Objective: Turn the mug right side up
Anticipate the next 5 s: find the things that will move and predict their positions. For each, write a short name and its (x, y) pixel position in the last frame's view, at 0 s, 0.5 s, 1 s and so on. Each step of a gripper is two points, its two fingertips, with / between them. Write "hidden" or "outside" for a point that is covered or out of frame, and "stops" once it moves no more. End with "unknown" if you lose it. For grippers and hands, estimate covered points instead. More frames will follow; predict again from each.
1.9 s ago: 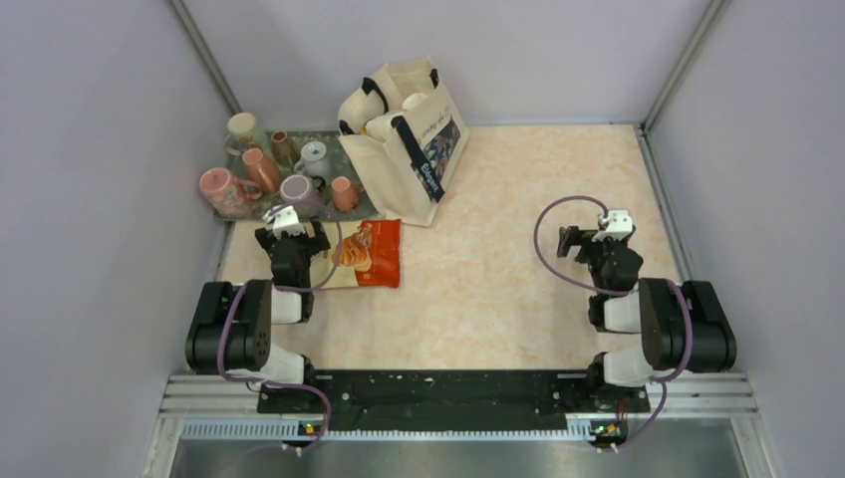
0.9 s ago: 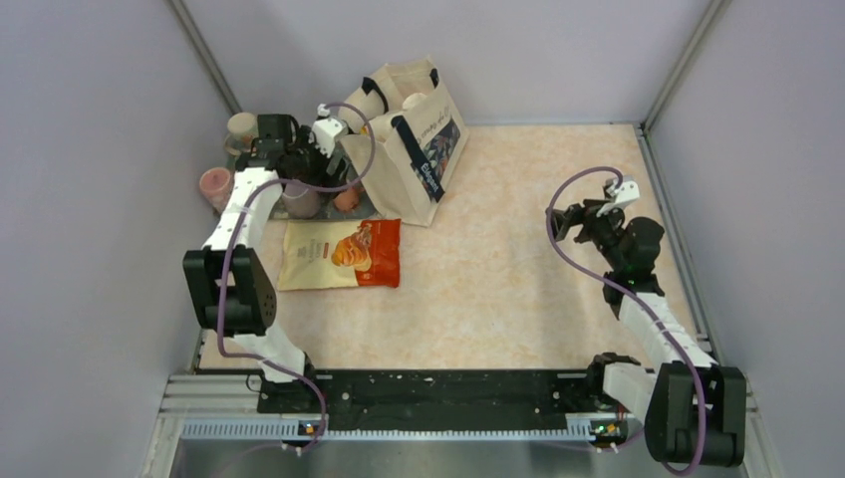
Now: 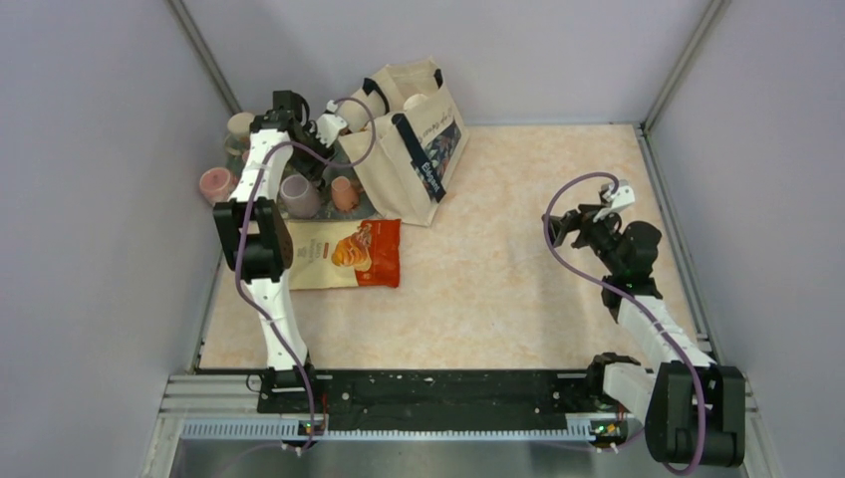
robot's right gripper: (544, 215)/(578, 205) (544, 215)/(578, 205) (544, 215)/(578, 205) (543, 215)/(576, 204) (543, 216)/(576, 205) (543, 216)/(576, 205) (543, 216)/(576, 206) (542, 217)/(576, 207) (540, 216)/(574, 206) (413, 179)/(443, 155) (396, 155)/(398, 154)

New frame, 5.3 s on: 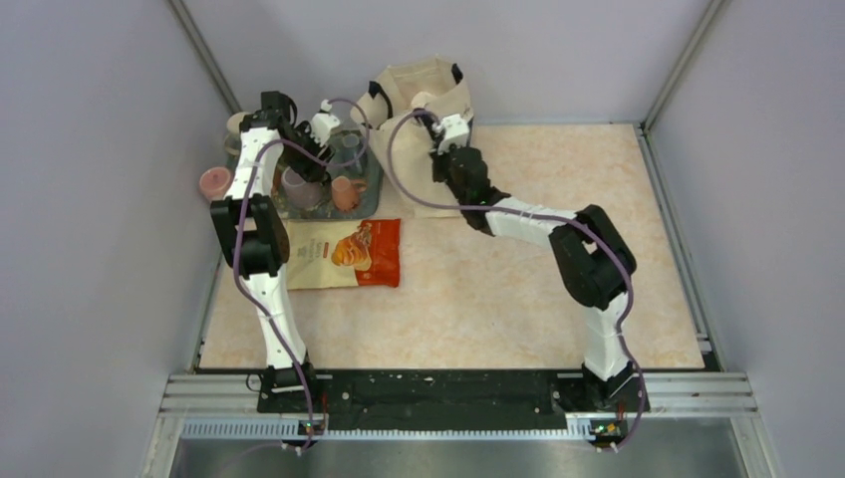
cream canvas tote bag: (421, 136) (452, 138) stops
robot's left gripper: (309, 166)/(323, 180) (308, 164)/(323, 179) (308, 164)/(324, 180) (310, 157)/(320, 168) (319, 166)/(328, 176) (316, 179)/(322, 188) (308, 181)/(313, 191) (310, 185)/(311, 187) (302, 179)/(304, 181) stops
robot's right gripper: (434, 150)/(434, 150) (480, 143)/(496, 142) (470, 138)/(506, 122) (457, 175)/(487, 152) (471, 199)/(501, 174) (478, 205)/(509, 179) (480, 210)/(511, 185) (483, 210)/(515, 184) (481, 210)/(513, 185) (460, 217)/(488, 195) (421, 232)/(443, 208)

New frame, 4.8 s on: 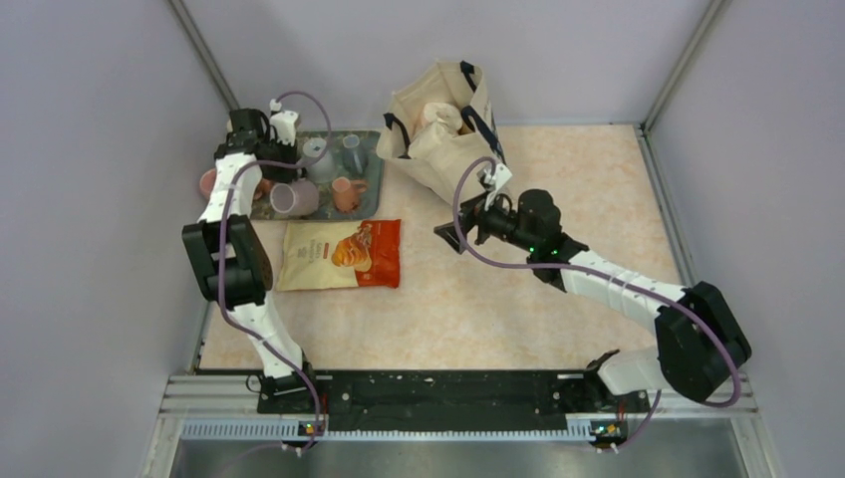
lilac mug: (294, 198) (300, 206) (318, 233) (329, 233) (337, 230) (354, 228) (381, 233) (500, 239) (575, 197) (587, 189) (590, 186)
robot's left gripper: (294, 175)/(297, 176) (296, 182)/(299, 183) (314, 208)/(317, 209) (325, 208)/(327, 209) (331, 210)/(333, 210) (343, 203)/(345, 203) (314, 201)/(339, 204) (301, 206)/(330, 212) (294, 212)/(324, 220) (289, 219)/(319, 227) (291, 224)/(321, 233)
robot's right gripper: (435, 228)/(459, 205) (379, 240)/(399, 217) (357, 240)/(374, 227) (345, 244)/(358, 234) (342, 244)/(349, 233) (338, 236)/(338, 235) (370, 243)/(371, 242) (495, 249)/(497, 248) (558, 199)/(561, 199) (568, 190)/(572, 191) (560, 167)/(595, 168)

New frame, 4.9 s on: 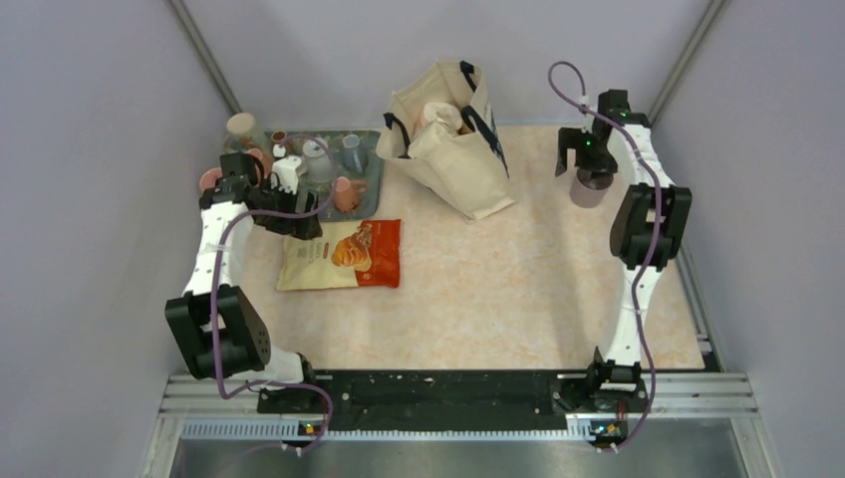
lilac mug: (590, 186) (590, 185) (590, 185) (584, 167) (569, 148) stops
robot's left gripper: (290, 224)/(321, 232) (293, 225)/(322, 234) (292, 224)/(322, 233) (290, 225)/(321, 234) (290, 227)/(320, 235) (301, 177)/(330, 186) (333, 164)/(356, 181) (344, 192)/(356, 201) (335, 193)/(351, 200) (335, 199)/(350, 196) (346, 203)/(358, 196)
robot's right gripper: (556, 175)/(589, 176) (601, 197)/(601, 197) (597, 221)/(597, 222) (590, 193)/(590, 193) (579, 170)/(579, 170) (578, 166)/(598, 182) (561, 186)/(585, 198) (559, 189)/(584, 201) (514, 183)/(540, 184) (395, 229)/(413, 216) (365, 222)/(378, 220)

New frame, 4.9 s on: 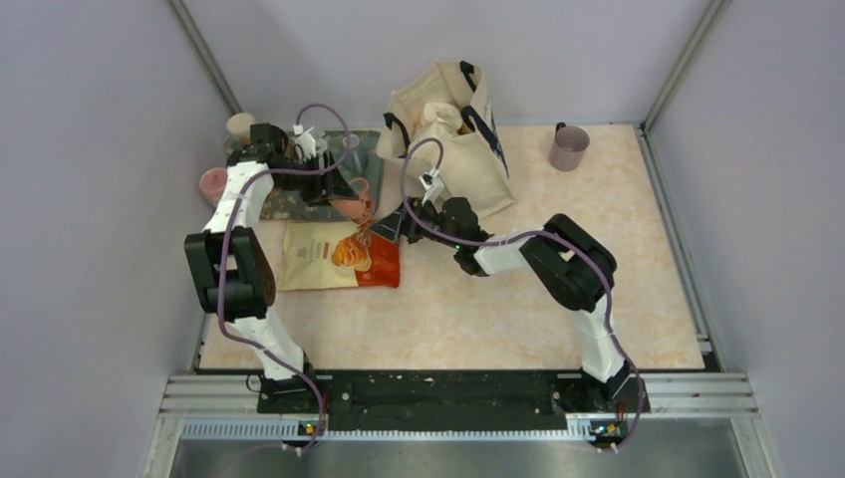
small terracotta mug: (351, 207) (354, 201) (365, 204) (421, 229) (574, 225) (600, 203) (608, 187) (613, 175) (615, 167) stops
robot's left gripper: (344, 202)/(358, 196) (353, 201)/(362, 193) (355, 203)/(361, 193) (328, 205)/(345, 199) (306, 209)/(330, 210) (302, 217)/(327, 220) stops
robot's right gripper: (368, 227)/(383, 225) (354, 208)/(358, 207) (360, 210)/(361, 209) (404, 236)/(406, 235) (564, 228)/(567, 228) (586, 201)/(589, 201) (595, 184)/(598, 185) (602, 171)/(605, 172) (598, 162)/(605, 164) (592, 157)/(611, 162) (591, 144)/(616, 150)

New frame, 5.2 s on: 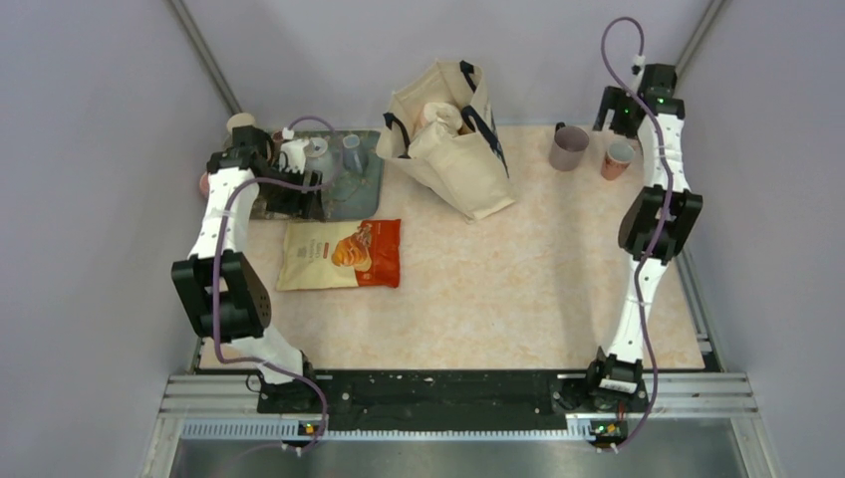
blue-grey mug: (353, 153) (353, 153) (352, 154) (347, 161) (336, 172) (350, 165) (365, 162) (383, 164) (437, 165) (567, 164) (568, 186)
robot's left gripper: (300, 214)/(325, 219) (347, 176)/(367, 181) (344, 158)/(363, 156) (353, 162)/(353, 162) (334, 185)/(337, 184) (352, 182)/(355, 181) (364, 184)/(366, 183) (372, 190)/(374, 189) (352, 194)/(375, 195) (327, 197)/(357, 202) (320, 197)/(352, 203)
robot's right gripper: (595, 129)/(626, 136) (609, 112)/(649, 123) (595, 134)/(635, 143) (595, 134)/(635, 140) (505, 161)/(539, 159) (399, 194)/(418, 190) (375, 166)/(382, 172) (369, 166)/(369, 166) (417, 170)/(419, 170) (560, 169)/(563, 169) (556, 189)/(559, 189)

